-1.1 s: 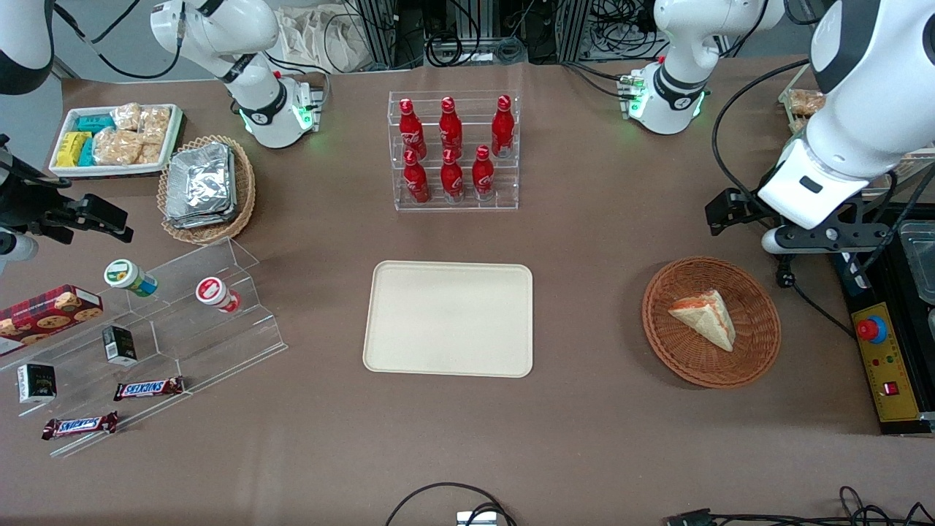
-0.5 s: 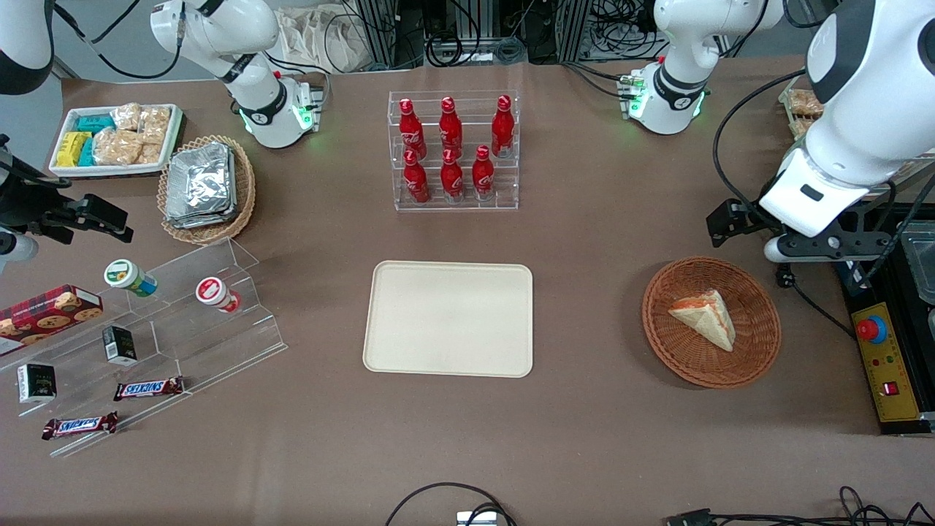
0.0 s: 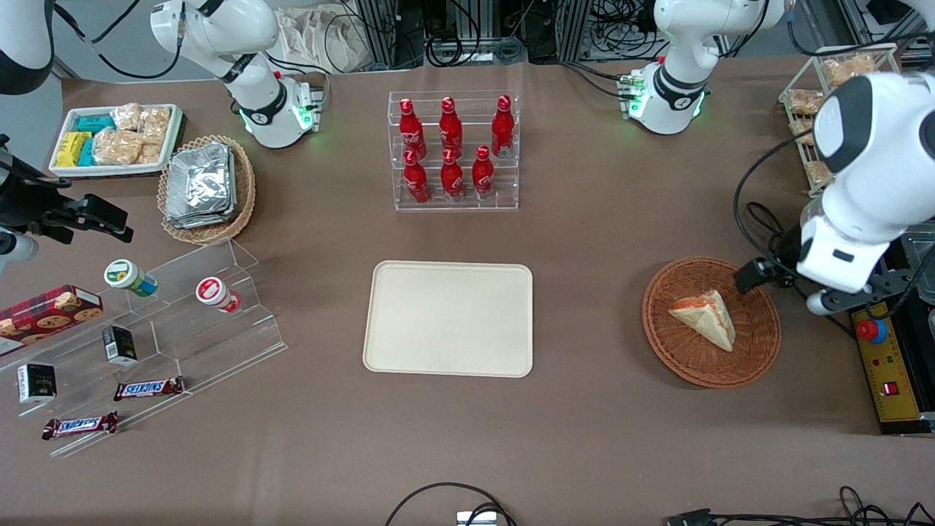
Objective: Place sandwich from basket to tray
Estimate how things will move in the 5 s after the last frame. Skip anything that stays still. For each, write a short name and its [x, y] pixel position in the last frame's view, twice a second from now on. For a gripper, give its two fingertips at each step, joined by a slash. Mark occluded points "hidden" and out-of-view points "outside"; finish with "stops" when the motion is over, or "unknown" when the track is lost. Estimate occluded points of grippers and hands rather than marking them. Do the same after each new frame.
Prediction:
triangular sandwich: [706, 317] [706, 317] [706, 317] [706, 317] [706, 317] [704, 312] [667, 296] [622, 278] [553, 304] [515, 328] [512, 332]
gripper: [742, 289]/[790, 274] [734, 313]/[764, 285] [714, 324]/[740, 297] [704, 329]/[727, 301] [701, 325]/[715, 306] [700, 310]/[710, 303] [713, 298]/[722, 298] [654, 258]/[664, 260] [540, 267]/[550, 268] [514, 308]/[522, 309] [513, 319]/[521, 320]

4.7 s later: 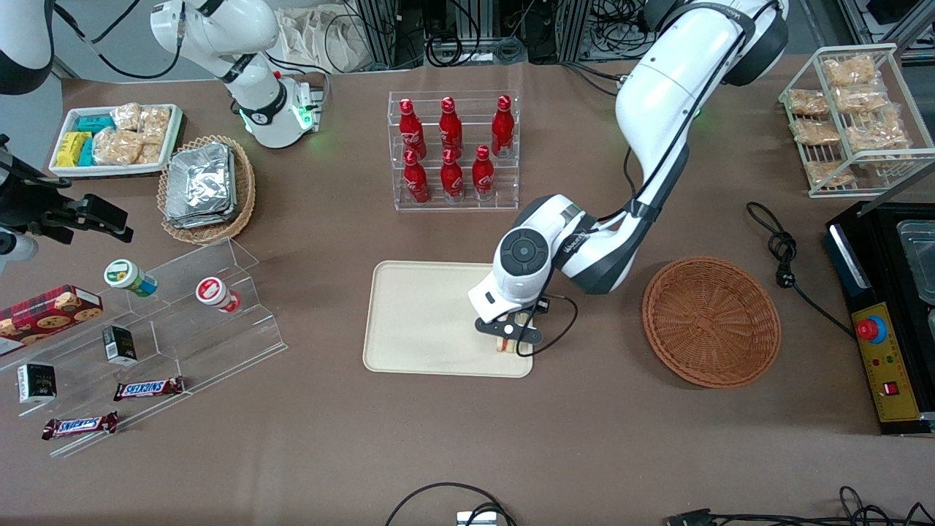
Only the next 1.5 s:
gripper: [511, 309]/[518, 311] [513, 321]/[520, 322] [509, 327]/[542, 333] [569, 339]/[616, 336]

